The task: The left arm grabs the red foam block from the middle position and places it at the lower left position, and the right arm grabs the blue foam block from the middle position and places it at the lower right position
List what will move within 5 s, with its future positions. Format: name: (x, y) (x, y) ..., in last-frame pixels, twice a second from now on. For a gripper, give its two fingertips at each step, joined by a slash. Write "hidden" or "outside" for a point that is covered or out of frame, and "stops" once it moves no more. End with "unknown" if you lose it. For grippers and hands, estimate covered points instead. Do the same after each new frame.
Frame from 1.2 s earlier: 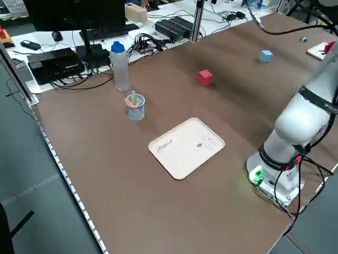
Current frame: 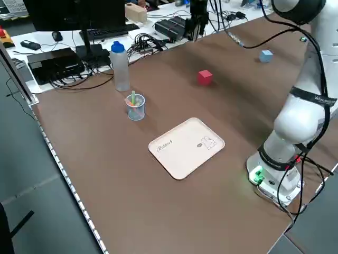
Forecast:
red foam block: (205, 77) (205, 77) (205, 77) (205, 78) (204, 79) (193, 74) (183, 89) (177, 119) (172, 143) stops
blue foam block: (266, 56) (266, 56) (266, 56) (266, 56) (266, 56) (266, 56) (266, 56) (266, 56) (267, 54) (269, 41) hidden
left gripper: (190, 39)/(202, 35) (193, 55)/(205, 51) (197, 70)/(207, 66) (200, 77)/(210, 72) (200, 79)/(209, 74) (189, 75)/(197, 69) (179, 91)/(186, 83) (172, 122)/(180, 113) (167, 141)/(177, 132) (170, 115)/(183, 107) (173, 77)/(188, 69)
right gripper: outside outside outside outside outside (262, 47)/(275, 47) (262, 49)/(274, 49) (262, 52)/(273, 52) (262, 53)/(272, 52) (264, 41)/(274, 40) outside

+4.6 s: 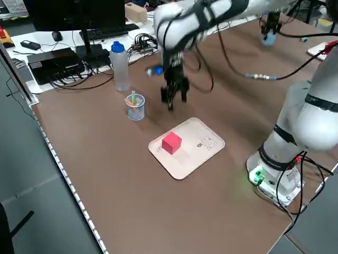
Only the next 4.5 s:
left gripper: (171, 110)/(184, 102) (174, 69)/(189, 60) (177, 28)/(193, 19) (179, 15)/(196, 7) (181, 8)/(198, 2) (182, 5)/(198, 0) stops

